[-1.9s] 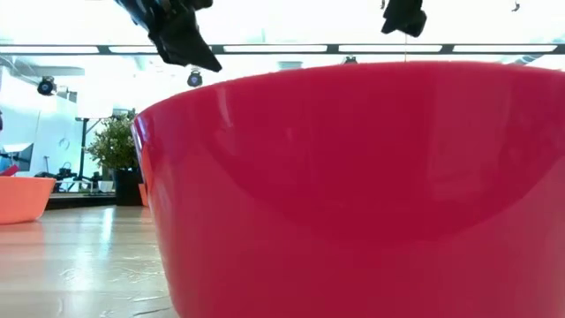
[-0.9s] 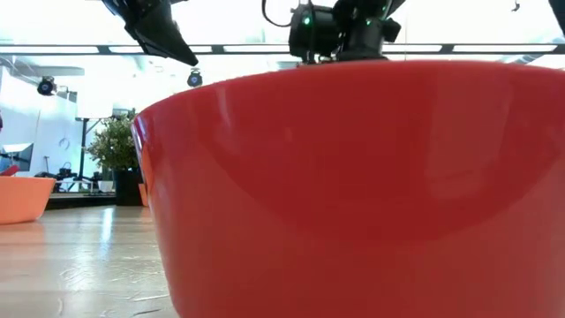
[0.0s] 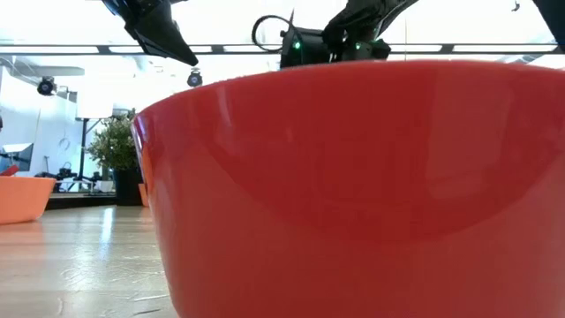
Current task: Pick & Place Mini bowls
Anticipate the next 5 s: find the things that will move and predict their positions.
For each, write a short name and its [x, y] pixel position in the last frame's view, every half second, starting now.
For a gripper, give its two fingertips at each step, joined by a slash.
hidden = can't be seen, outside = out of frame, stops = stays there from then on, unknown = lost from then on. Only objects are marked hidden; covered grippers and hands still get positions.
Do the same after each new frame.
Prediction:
robot's right gripper: [327, 183]/[327, 184] [331, 199]/[331, 200] [328, 133]/[328, 133] [339, 81]/[339, 82] [356, 105]/[356, 105] [355, 118]/[355, 119] [349, 131]/[349, 131] [354, 132]/[354, 132] [353, 131]/[354, 132] [360, 129]/[361, 129] [360, 83]/[361, 84]

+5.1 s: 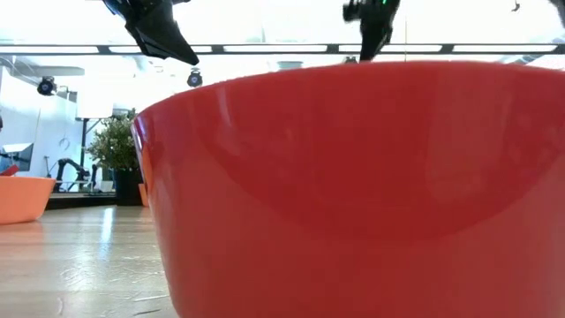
orange mini bowl: [9, 200] [9, 200] [9, 200] [9, 200] [12, 200] [14, 200] [17, 200] [36, 190] [110, 142] [158, 115] [199, 93]
robot's left gripper: [194, 56]/[194, 56] [194, 56]/[194, 56] [170, 71]/[170, 71] [93, 100]/[95, 95] [35, 152]/[44, 147] [35, 182]/[47, 175] [38, 198]/[51, 191] [45, 194]/[47, 193] [133, 111]/[133, 110] [173, 86]/[173, 86] [207, 68]/[207, 68]
robot's right gripper: [361, 63]/[362, 65] outside outside outside outside outside outside outside outside outside outside

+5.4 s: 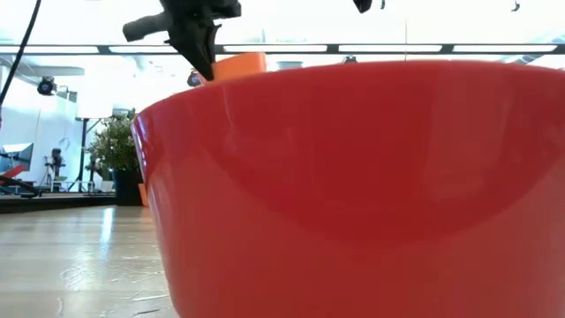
orange mini bowl: [232, 76] [242, 77] [249, 66] [252, 64] [254, 64] [257, 61] [256, 61] [260, 65] [278, 80] [316, 73] [365, 69]
robot's left gripper: [210, 75]/[210, 75] [216, 78]/[216, 78] [218, 66]/[218, 66] [219, 63]/[219, 63] [224, 60]/[224, 60] [226, 59]/[226, 59] [232, 59]/[229, 62] [237, 56]/[229, 65] [248, 45]/[243, 54] [246, 25]/[245, 33] [240, 15]/[242, 20]
robot's right gripper: outside [296, 17]/[298, 22] [286, 27]/[292, 35] [279, 44]/[286, 51] [274, 52]/[282, 59] [278, 56]/[279, 57] [278, 58]/[278, 58] [281, 64]/[281, 64] [296, 83]/[296, 83] [332, 70]/[332, 70] [379, 66]/[379, 66]

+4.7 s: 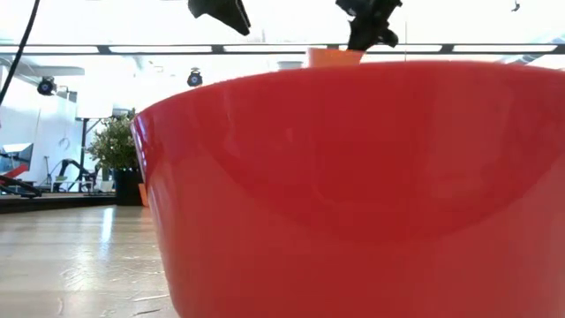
orange mini bowl: [335, 64] [385, 72] hidden hidden hidden hidden hidden hidden hidden hidden hidden
robot's right gripper: [348, 60]/[348, 60] [391, 71]/[391, 71] [401, 100]/[401, 100] [404, 110]/[404, 110] [405, 111]/[405, 111] [402, 109]/[406, 110] [406, 102]/[409, 102] [407, 104]/[407, 104] [408, 111]/[408, 111] [406, 102]/[406, 102] [417, 51]/[417, 51]

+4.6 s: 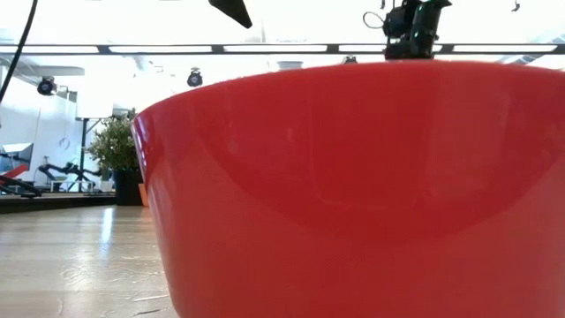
robot's left gripper: [241, 15]/[245, 20] [232, 23]/[238, 26] [204, 61]/[211, 63] [176, 115]/[184, 115] [173, 152]/[182, 152] [176, 170]/[184, 171] [174, 177]/[182, 179] [171, 189]/[179, 191] [175, 191]/[177, 191] [184, 188]/[184, 188] [208, 164]/[208, 164]
robot's right gripper: [407, 95]/[407, 95] [419, 39]/[419, 39] [425, 8]/[425, 8] [424, 15]/[424, 15] [423, 4]/[423, 4] stops

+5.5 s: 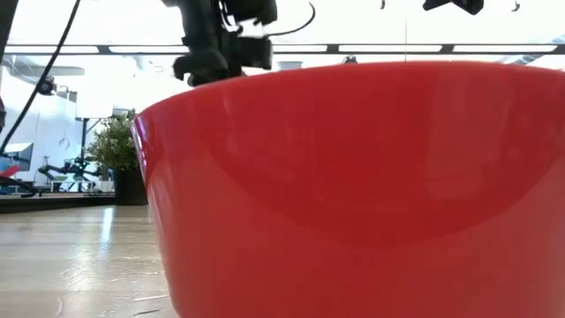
robot's left gripper: [234, 134]/[234, 134] [259, 118]/[259, 118] [280, 163]/[280, 163] [313, 192]/[313, 192] [313, 191]/[311, 191] [311, 170]/[306, 173] [297, 77]/[294, 76] outside outside outside outside
robot's right gripper: [423, 8]/[423, 8] outside outside outside outside outside [419, 2]/[419, 2] [412, 45]/[412, 45] [377, 96]/[377, 97] [346, 151]/[353, 158] [339, 154]/[346, 160]

